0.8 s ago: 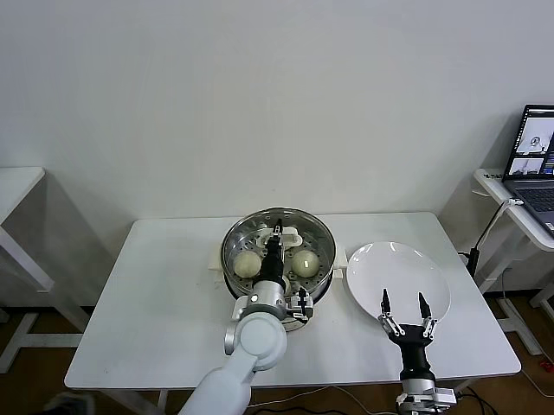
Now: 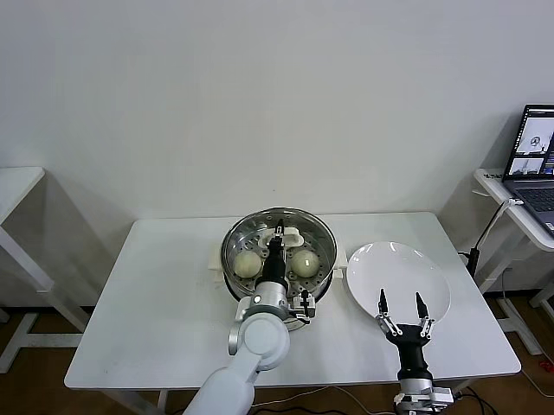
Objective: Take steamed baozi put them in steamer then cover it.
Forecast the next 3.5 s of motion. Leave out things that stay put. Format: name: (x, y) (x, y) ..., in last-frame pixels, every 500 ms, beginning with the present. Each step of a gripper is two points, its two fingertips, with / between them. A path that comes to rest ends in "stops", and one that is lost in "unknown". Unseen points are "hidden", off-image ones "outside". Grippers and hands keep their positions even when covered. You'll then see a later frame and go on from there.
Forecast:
robot's left gripper: (282, 220)/(282, 224) (282, 222)/(282, 226) (282, 224)/(282, 228) (281, 225)/(281, 240) (240, 223)/(254, 247) (141, 240)/(184, 253) (106, 267)/(152, 273) (101, 276)/(148, 280)
robot's right gripper: (421, 296)/(386, 292) (420, 296)/(385, 292) (420, 296)/(385, 292) (420, 295)/(385, 292) (419, 293)/(384, 291) (420, 281)/(384, 280) (420, 273)/(382, 273) (421, 269)/(382, 270)

